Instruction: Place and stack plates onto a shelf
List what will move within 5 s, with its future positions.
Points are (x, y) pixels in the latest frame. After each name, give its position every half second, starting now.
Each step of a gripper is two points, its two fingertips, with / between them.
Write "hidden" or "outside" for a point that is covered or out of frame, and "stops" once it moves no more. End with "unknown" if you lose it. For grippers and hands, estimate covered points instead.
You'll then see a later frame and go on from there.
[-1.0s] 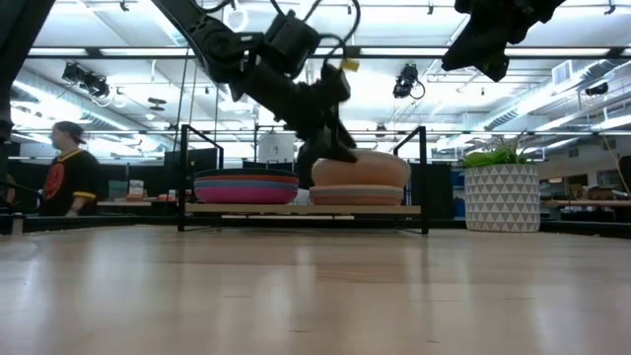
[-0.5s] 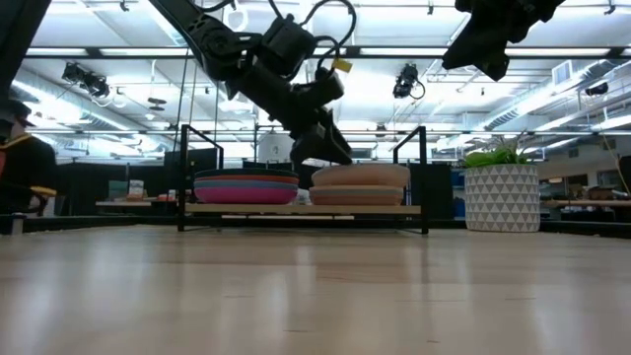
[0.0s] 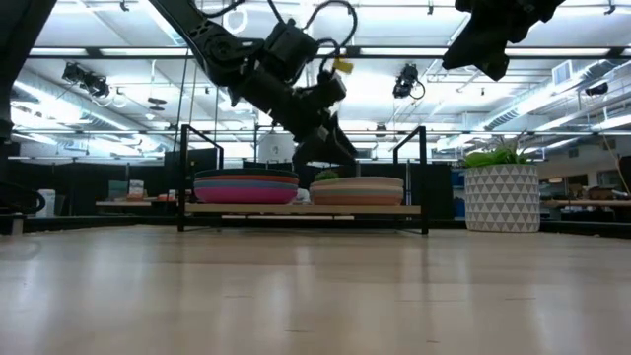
robot's left gripper: (356, 152)/(356, 162) (356, 144)/(360, 153) (363, 161)/(369, 170) (357, 158)/(363, 167) (348, 74)/(349, 76) (264, 55)/(263, 52) (215, 55)/(213, 51) (191, 73)/(190, 70) (184, 78)/(183, 75) stops
robot's right gripper: (443, 61)/(443, 66) (444, 64)/(444, 68) (440, 58)/(439, 62) (438, 56)/(437, 60) (440, 46)/(439, 50) (436, 61)/(435, 63) (459, 79)/(458, 80) (477, 93)/(477, 94) (481, 118)/(481, 118) stops

